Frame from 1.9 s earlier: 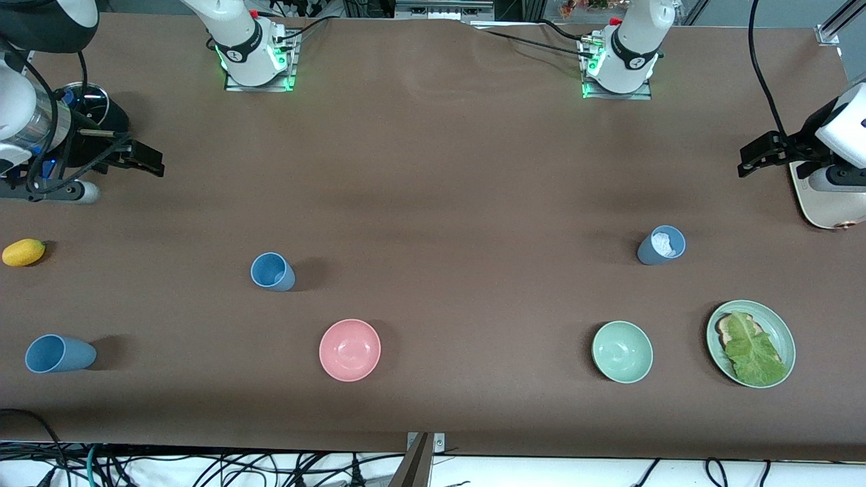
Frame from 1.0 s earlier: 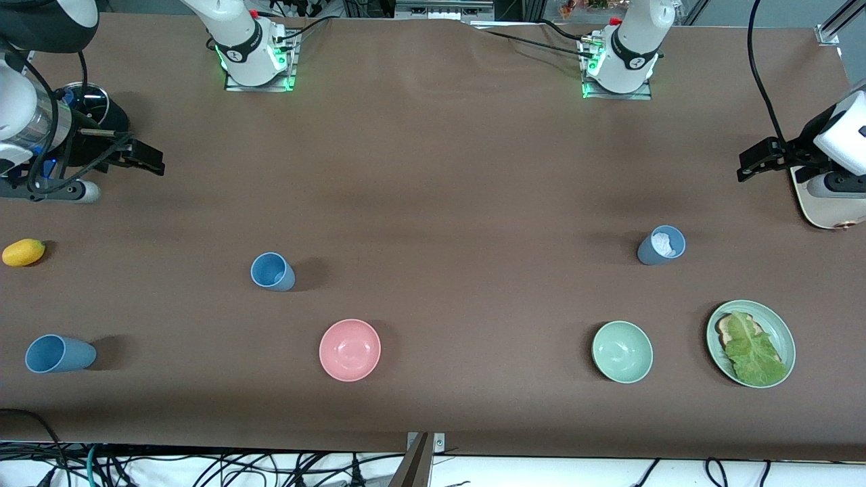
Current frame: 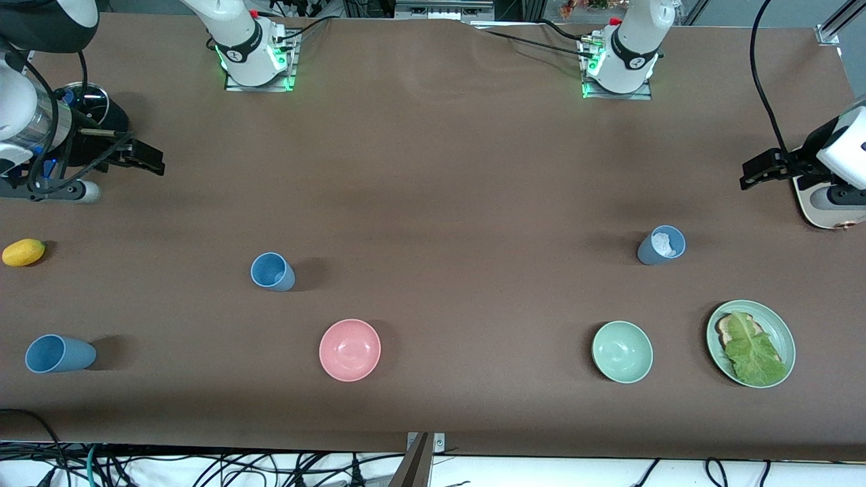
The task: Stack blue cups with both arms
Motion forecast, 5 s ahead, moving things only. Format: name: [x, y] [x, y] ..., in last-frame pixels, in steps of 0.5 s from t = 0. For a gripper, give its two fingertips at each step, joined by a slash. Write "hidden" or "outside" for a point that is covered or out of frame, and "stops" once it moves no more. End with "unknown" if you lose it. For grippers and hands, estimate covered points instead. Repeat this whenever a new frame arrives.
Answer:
robot's left gripper: [744, 184]/[798, 184] [745, 193]/[797, 193] [760, 197]/[815, 196] [761, 198]/[817, 198] [762, 198]/[818, 198] [762, 198]/[818, 198] [762, 198]/[818, 198] [762, 199]/[818, 198] [746, 230]/[794, 227] [707, 251]/[748, 248] [678, 254]/[716, 253]
robot's right gripper: [109, 167]/[160, 170] [110, 166]/[161, 169] [110, 165]/[161, 168] [110, 165]/[161, 167] [110, 165]/[161, 167] [110, 165]/[161, 167] [110, 165]/[161, 167] [109, 173]/[160, 175] [134, 196]/[180, 199] [178, 236]/[221, 234] [216, 268]/[256, 265]

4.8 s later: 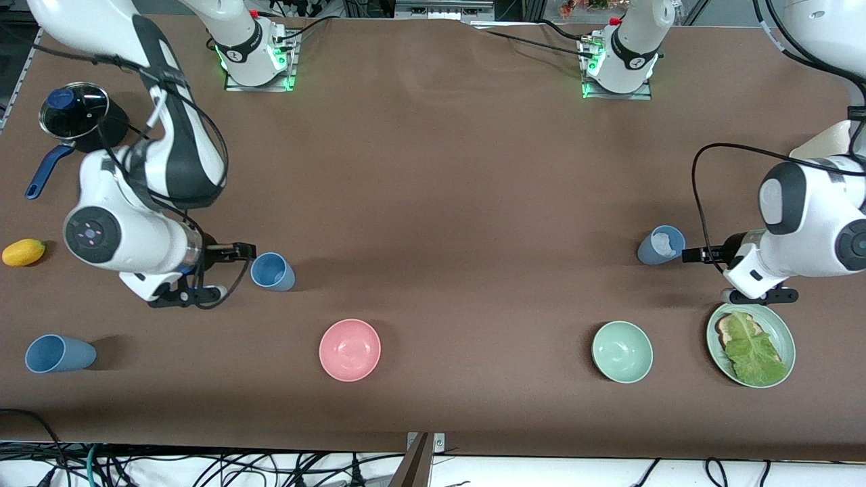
empty blue cup: [273, 272] [273, 272] [273, 272] [273, 272] [273, 272] [273, 271] [283, 267] [314, 258] [359, 247] [409, 236] [459, 224]
blue cup with white paper inside: [662, 245] [662, 245] [661, 245] [643, 247] [564, 247] [486, 239] [474, 245] stops
robot's left gripper: [686, 256]/[725, 255] [674, 247]/[712, 246] [672, 243]/[703, 242] [669, 248]/[672, 248] [573, 243]/[574, 243] [489, 233]/[489, 233] [486, 248]/[500, 243] [580, 260]/[617, 245] [706, 265]/[745, 254] [725, 262]/[766, 254] [723, 261]/[766, 254]
robot's right gripper: [208, 259]/[249, 255] [217, 269]/[256, 266] [223, 270]/[258, 267] [232, 270]/[261, 268] [241, 269]/[259, 267] [250, 268]/[253, 268] [253, 271]/[255, 270] [283, 260]/[285, 260] [368, 219]/[370, 219] [444, 191]/[446, 191] [457, 206]/[459, 206]

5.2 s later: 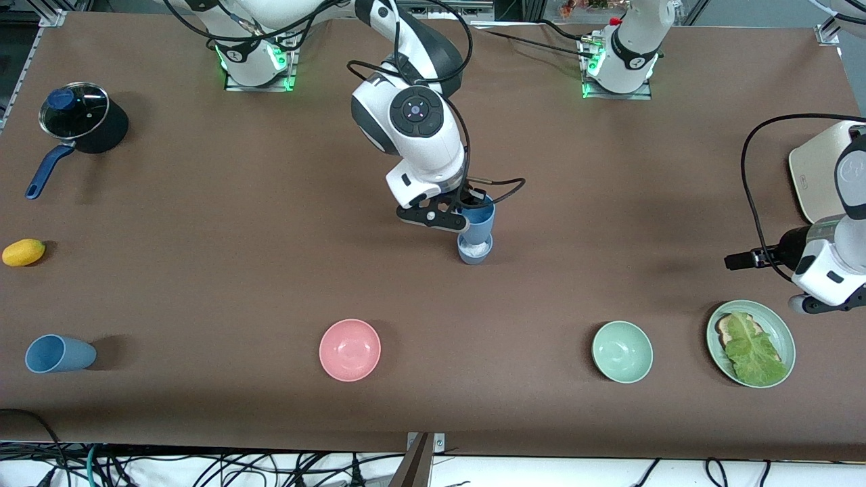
robot's left gripper: [729, 262]/[773, 254] [724, 260]/[772, 250] [721, 221]/[769, 210] [730, 211]/[773, 203] [738, 199]/[784, 192] [734, 201]/[783, 195] [732, 208]/[782, 203] stops
robot's right gripper: [457, 207]/[459, 207] [454, 216]/[456, 217] [455, 218]/[461, 219] [422, 224]/[456, 231] [317, 239]/[362, 247] [184, 234]/[232, 240] [137, 182]/[185, 187] [129, 180]/[179, 185] [105, 170]/[157, 167] stops

